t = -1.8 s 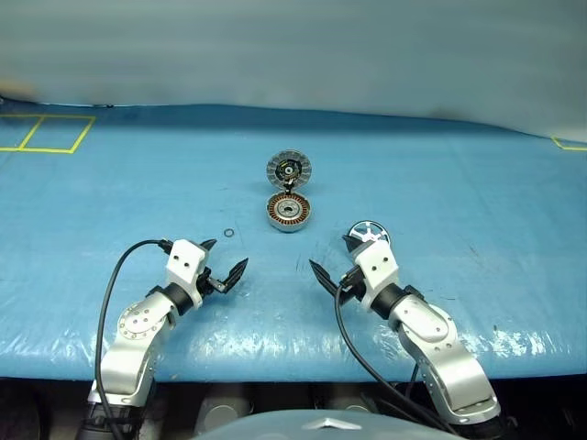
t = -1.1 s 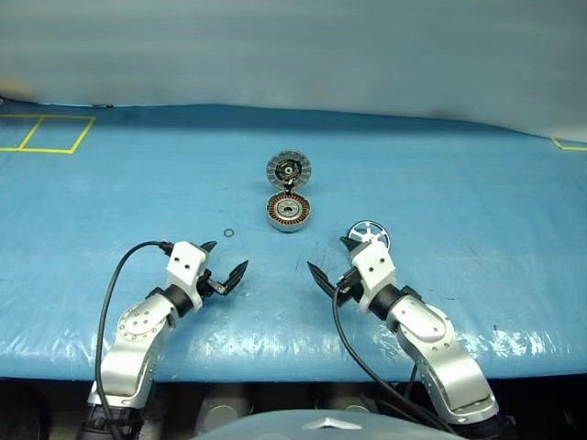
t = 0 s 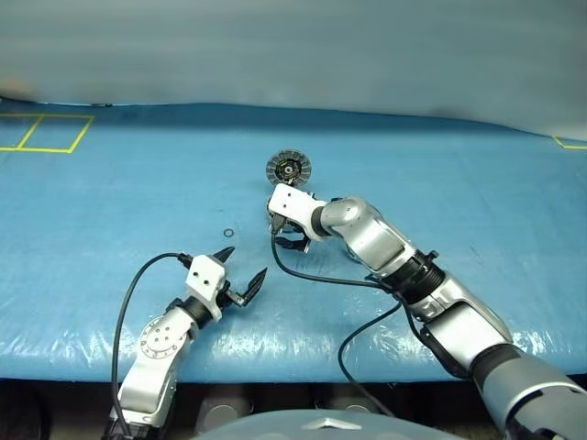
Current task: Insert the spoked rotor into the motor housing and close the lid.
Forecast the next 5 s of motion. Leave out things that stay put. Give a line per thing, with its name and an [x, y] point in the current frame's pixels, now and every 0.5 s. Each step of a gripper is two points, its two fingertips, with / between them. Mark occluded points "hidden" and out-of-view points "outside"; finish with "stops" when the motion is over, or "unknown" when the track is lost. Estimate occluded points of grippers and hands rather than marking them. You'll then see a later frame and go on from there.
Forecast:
motor housing with copper coils: [288, 212] [288, 212] [287, 213] [288, 230] [295, 255] [290, 262] [282, 266] [274, 272] stops
round metal motor lid: [289, 170] [288, 169] [288, 170] [286, 189] [300, 212] [296, 221] [279, 225] [259, 228] stops
small metal ring washer: [228, 233] [228, 233] [228, 233] [229, 235] [228, 238] [222, 239] stops
left gripper: [235, 247]/[267, 268] [231, 251]/[263, 271] [231, 245]/[263, 265] [247, 247]/[279, 271] [261, 256]/[292, 285] [251, 273]/[286, 301] [243, 269]/[280, 295] [237, 258]/[274, 283] [210, 247]/[251, 260] [187, 238]/[227, 245] [201, 236]/[238, 242]
right gripper: [274, 240]/[282, 200] [272, 237]/[280, 200] [276, 240]/[283, 202] [279, 247]/[287, 218] [283, 271]/[294, 242] [276, 279]/[289, 249] [270, 270]/[280, 250] [265, 258]/[270, 251] [295, 234]/[298, 231] [287, 255]/[317, 231] [296, 284]/[325, 259]

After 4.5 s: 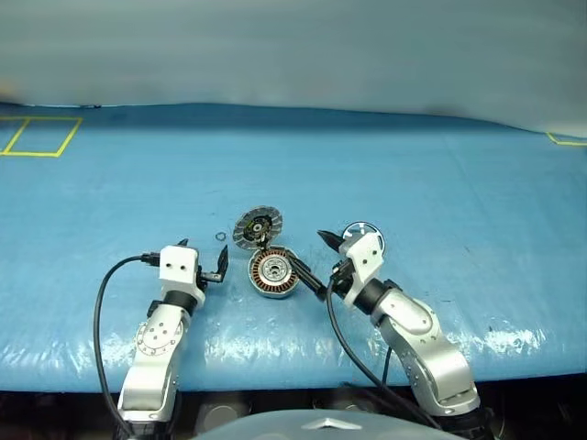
small metal ring washer: [221, 236] [221, 236] [220, 235] [220, 219] [258, 218] [276, 254] [275, 265] stops
left gripper: [187, 238]/[227, 245] [201, 236]/[238, 242] [206, 234]/[229, 236] [214, 215]/[226, 215] [254, 212]/[265, 218] [273, 248]/[282, 256] [273, 259]/[282, 267] [268, 253]/[284, 266] [240, 246]/[263, 266] [231, 255]/[254, 276] [240, 261]/[262, 285]
right gripper: [287, 255]/[317, 231] [296, 284]/[325, 259] [297, 280]/[326, 256] [297, 278]/[327, 255] [299, 282]/[327, 259] [298, 287]/[326, 262] [298, 289]/[326, 264] [299, 290]/[327, 265] [299, 270]/[321, 250] [289, 260]/[298, 251] [279, 265]/[281, 262]

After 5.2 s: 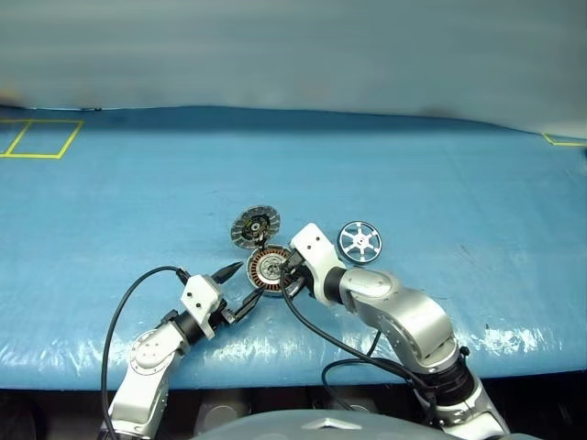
spoked rotor: [360, 242] [358, 242] [358, 242] [358, 242] [358, 242] [358, 242] [359, 242] [359, 242] [361, 242] [360, 243] [344, 230]
right gripper: [276, 268]/[279, 264] [272, 269]/[275, 265] [270, 270]/[272, 267] [270, 269]/[272, 265] [269, 268]/[272, 264] [268, 267]/[271, 263] [285, 262]/[288, 258] [349, 244]/[353, 237] [352, 247]/[357, 235] [352, 244]/[356, 237] [338, 234]/[341, 228]

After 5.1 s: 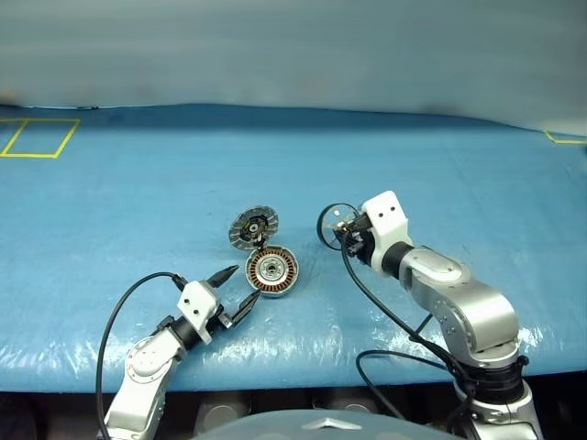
round metal motor lid: [254, 227] [261, 229] [271, 231] [275, 233] [260, 231] [252, 229] stops
spoked rotor: [340, 226] [309, 240] [293, 258] [279, 272] [274, 272] [271, 272] [271, 272] [272, 273] stops
left gripper: [238, 266]/[260, 290] [240, 269]/[262, 293] [242, 272]/[264, 297] [243, 275]/[265, 300] [242, 275]/[264, 300] [237, 275]/[259, 299] [233, 275]/[256, 299] [232, 273]/[255, 297] [224, 270]/[248, 291] [194, 251]/[216, 262] [213, 219]/[216, 222]
right gripper: [334, 231]/[338, 225] [304, 245]/[308, 239] [290, 263]/[294, 257] [278, 276]/[282, 269] [276, 270]/[279, 264] [265, 266]/[268, 261] [255, 268]/[258, 263] [256, 265]/[258, 261] [261, 262]/[264, 258] [279, 259]/[282, 255] [307, 282]/[310, 280]

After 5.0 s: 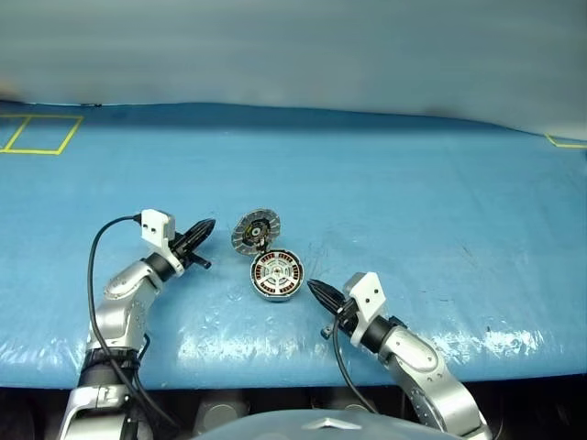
round metal motor lid: [255, 232] [258, 236] [271, 258] [276, 273] [276, 272] [275, 271] [275, 269] [277, 268] [276, 265] stops
left gripper: [213, 219]/[216, 222] [250, 215]/[253, 218] [281, 238]/[284, 242] [291, 252]/[293, 256] [269, 245]/[272, 248] [245, 257]/[248, 260] [239, 263]/[243, 266] stops
right gripper: [307, 282]/[310, 280] [305, 289]/[307, 286] [303, 289]/[306, 286] [311, 275]/[313, 273] [289, 260]/[304, 244] [263, 275]/[286, 245] [260, 283]/[279, 250] [264, 277]/[279, 247] [264, 273]/[278, 245] [260, 272]/[275, 245] [257, 271]/[274, 244]

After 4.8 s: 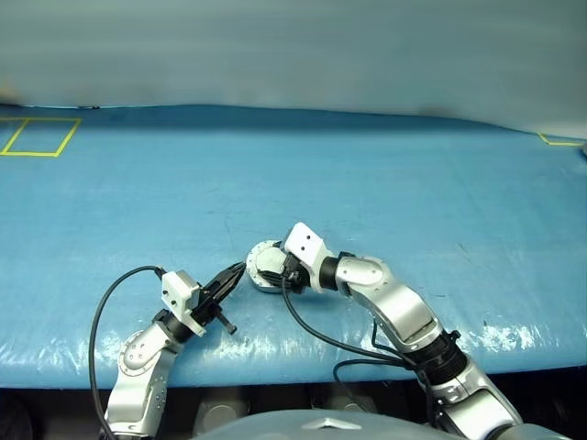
round metal motor lid: [272, 264] [271, 263] [271, 263] [271, 263] [273, 263] [274, 262] [275, 261] [273, 262] [271, 263] [269, 261] [271, 252]
left gripper: [243, 262]/[247, 265] [242, 262]/[245, 264] [239, 243]/[242, 245] [246, 232]/[249, 235] [260, 245]/[261, 247] [260, 245]/[262, 247] [260, 245]/[262, 247] [259, 244]/[261, 247] [257, 243]/[259, 246] [252, 236]/[253, 239] [240, 220]/[240, 224]
right gripper: [258, 271]/[274, 245] [256, 271]/[273, 243] [255, 270]/[272, 243] [255, 270]/[273, 243] [256, 270]/[274, 244] [275, 269]/[287, 261] [293, 269]/[299, 279] [288, 265]/[295, 280] [281, 262]/[290, 282] [279, 261]/[288, 283] [282, 252]/[289, 275]

